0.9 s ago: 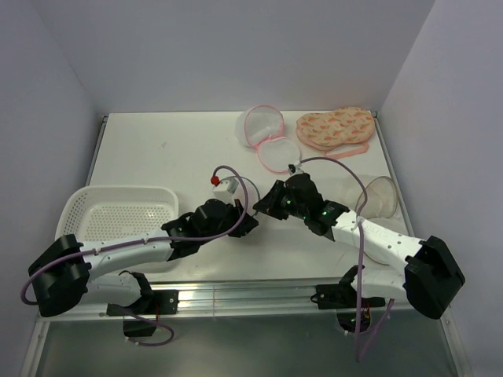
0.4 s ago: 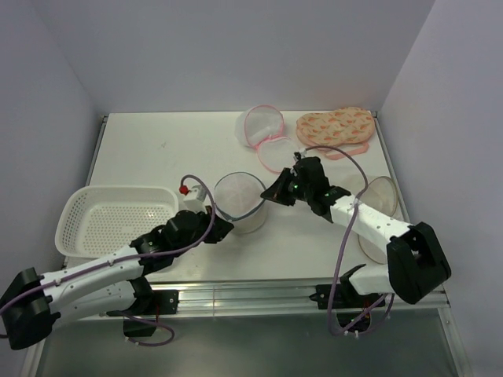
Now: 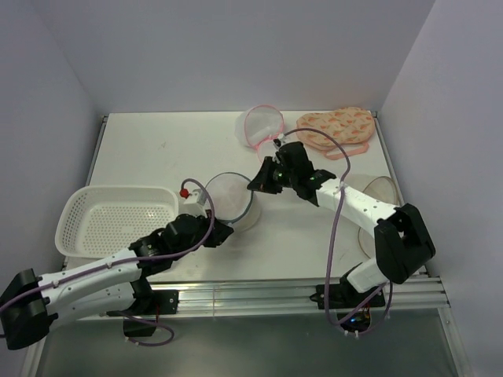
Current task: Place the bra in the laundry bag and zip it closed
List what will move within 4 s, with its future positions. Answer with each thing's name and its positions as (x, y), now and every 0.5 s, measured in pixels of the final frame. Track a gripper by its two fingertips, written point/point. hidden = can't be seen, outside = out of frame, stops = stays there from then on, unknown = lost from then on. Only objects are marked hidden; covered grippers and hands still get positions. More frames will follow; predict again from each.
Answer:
robot's left gripper: (232, 229)/(232, 229) (251, 226)/(251, 226) (256, 223)/(256, 223) (255, 223)/(255, 223) (235, 228)/(235, 228) (220, 225)/(220, 225) (206, 225)/(216, 223) (198, 213)/(210, 210) (192, 211)/(204, 208)
robot's right gripper: (248, 187)/(249, 187) (249, 186)/(264, 188) (251, 204)/(265, 209) (252, 207)/(253, 208) (255, 203)/(255, 203) (253, 205)/(253, 205) (255, 200)/(260, 202) (255, 188)/(274, 193) (300, 190)/(320, 190)

